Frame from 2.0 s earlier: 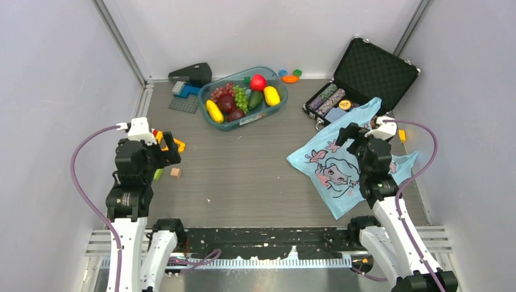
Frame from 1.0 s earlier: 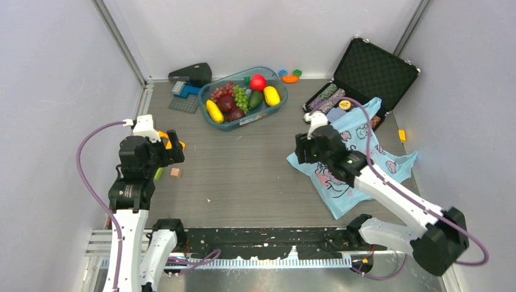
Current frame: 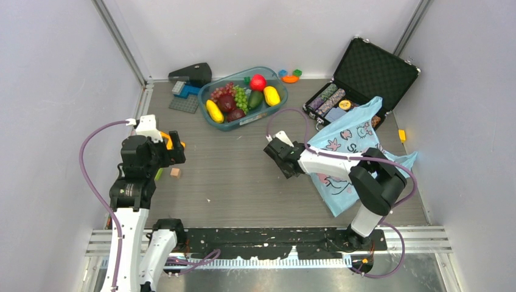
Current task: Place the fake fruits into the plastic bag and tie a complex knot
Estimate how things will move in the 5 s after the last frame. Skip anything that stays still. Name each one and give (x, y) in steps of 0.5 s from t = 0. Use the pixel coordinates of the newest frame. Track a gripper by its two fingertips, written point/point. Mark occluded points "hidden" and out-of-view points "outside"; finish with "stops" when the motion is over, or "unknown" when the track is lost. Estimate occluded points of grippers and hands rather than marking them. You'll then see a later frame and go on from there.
light blue plastic bag: (345, 161) (344, 159) (324, 167) (283, 171) (279, 172) (279, 172) (279, 172) (279, 172) (277, 173) (309, 133) (327, 130)
robot's left gripper: (156, 149)/(183, 146) (158, 149)/(184, 146) (157, 149)/(184, 146) (157, 149)/(184, 146) (162, 149)/(188, 147) (165, 150)/(191, 148) (166, 150)/(191, 148) (166, 150)/(192, 149) (166, 149)/(192, 148) (177, 142)/(201, 143) (219, 129)/(238, 135)
robot's right gripper: (293, 170)/(305, 162) (298, 164)/(301, 163) (277, 168)/(277, 168) (231, 168)/(232, 168) (243, 155)/(261, 147) (297, 149)/(314, 149) (303, 148)/(315, 150) (299, 147)/(307, 149) (297, 147)/(298, 147) (317, 96)/(317, 96) (305, 116)/(305, 116)

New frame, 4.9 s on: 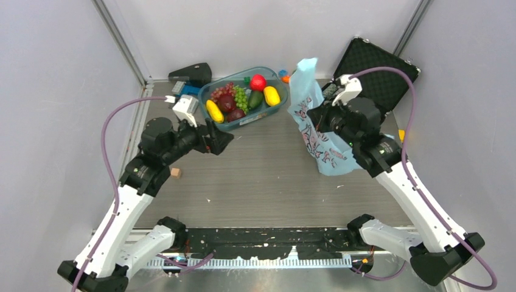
light blue plastic bag: (330, 129) (315, 137) (310, 134) (305, 135) (303, 151) (300, 154) (298, 154) (296, 153) (302, 146) (309, 147) (306, 146)
robot's left gripper: (213, 129)/(233, 134) (247, 126)/(263, 129) (248, 115)/(261, 115) (258, 114)/(258, 114) (260, 120)/(260, 120) (258, 122)/(259, 122) (258, 122)/(259, 122) (252, 121)/(253, 121) (238, 111)/(258, 124) (224, 97)/(244, 116) (208, 90)/(230, 90)
robot's right gripper: (309, 111)/(310, 111) (291, 128)/(291, 128) (285, 133)/(285, 133) (272, 129)/(288, 125) (277, 122)/(298, 114) (280, 142)/(297, 138) (272, 139)/(286, 136) (287, 141)/(289, 141) (304, 127)/(304, 127) (317, 126)/(317, 126) (315, 126)/(316, 126)

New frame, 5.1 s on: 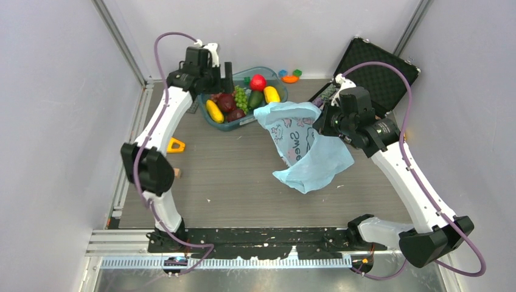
dark red apple with yellow patch: (235, 115) (235, 115) (233, 115) (233, 115) (234, 115) (234, 108) (235, 94) (255, 93) (292, 127) (293, 132) hidden
robot's left gripper: (213, 88)/(234, 88) (223, 102)/(242, 100) (225, 114)/(246, 112) (230, 115)/(245, 113) (230, 116)/(244, 114) (227, 105)/(242, 102) (224, 89)/(241, 89) (231, 81)/(248, 92) (286, 125)/(298, 139) (273, 125)/(288, 136) (280, 132)/(295, 141)
robot's right gripper: (315, 126)/(315, 126) (312, 125)/(313, 125) (310, 124)/(310, 124) (310, 126)/(310, 126) (311, 125)/(311, 125) (311, 126)/(311, 126) (311, 125)/(311, 125) (310, 124)/(310, 124) (309, 125)/(309, 125) (306, 128)/(306, 128) (302, 130)/(302, 130)

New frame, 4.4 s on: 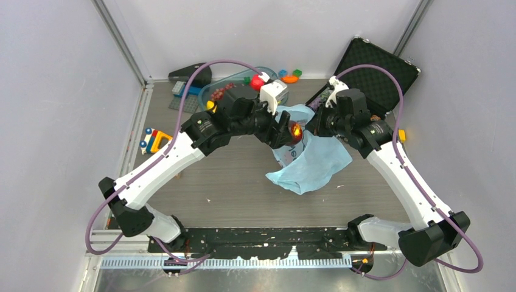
robot's left gripper: (278, 126)/(293, 138) (278, 129)/(293, 138) (282, 136)/(298, 145) (282, 135)/(300, 146) (281, 130)/(295, 148) (233, 92)/(255, 104) (214, 93)/(232, 90) (220, 91)/(237, 87) (216, 102)/(233, 96) (219, 106)/(233, 101) (220, 107)/(233, 102)

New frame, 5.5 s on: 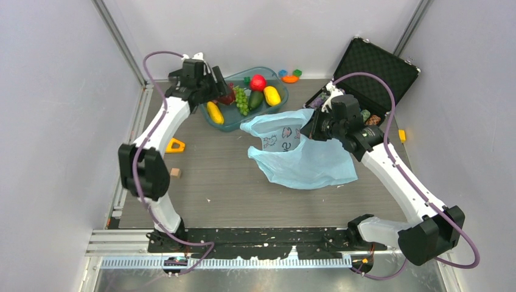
dark red apple: (226, 95) (231, 95) (269, 123) (278, 131) (279, 133) (289, 140) hidden hidden hidden hidden hidden
robot's left gripper: (214, 96)/(228, 90) (214, 93)/(230, 92) (259, 117)/(272, 125) (267, 123)/(280, 129) (270, 128)/(283, 133) (283, 141)/(295, 147) (283, 146)/(298, 151) (281, 143)/(297, 151) (260, 116)/(279, 130) (204, 98)/(223, 95) (197, 102)/(211, 98)

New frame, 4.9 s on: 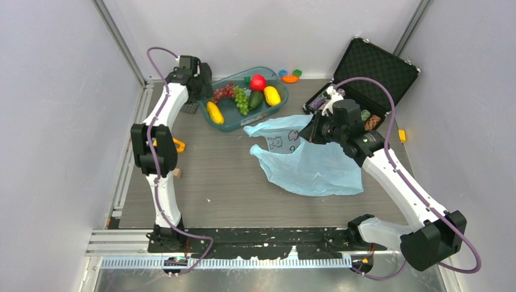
red grape bunch: (223, 92) (223, 92) (221, 98) (218, 115) (217, 117) (216, 118) (216, 120) (216, 120) (214, 111) (228, 112) (262, 129)
teal plastic basket: (243, 98) (243, 98) (242, 105) (239, 123) stops
long yellow fruit: (215, 113) (215, 113) (213, 119) (208, 137) stops
plump yellow mango: (272, 96) (272, 96) (271, 103) (269, 120) stops
bright red round fruit: (258, 82) (258, 82) (259, 89) (256, 106) stops
green grape bunch: (241, 100) (241, 100) (240, 107) (236, 124) (236, 125) (236, 126) (236, 127) (236, 127) (236, 127) (235, 127) hidden
dark green avocado: (255, 100) (255, 100) (254, 108) (252, 124) (251, 125) (251, 126) (251, 126) (251, 126) (251, 126) (251, 126) hidden
robot's left gripper: (196, 101)/(212, 97) (199, 109)/(210, 106) (202, 117)/(207, 116) (194, 138)/(200, 137) (183, 133)/(205, 130) (204, 111)/(223, 111) (211, 115)/(227, 115) (217, 120)/(220, 120) (215, 114)/(216, 114) (208, 96)/(209, 97) (249, 127)/(250, 128)

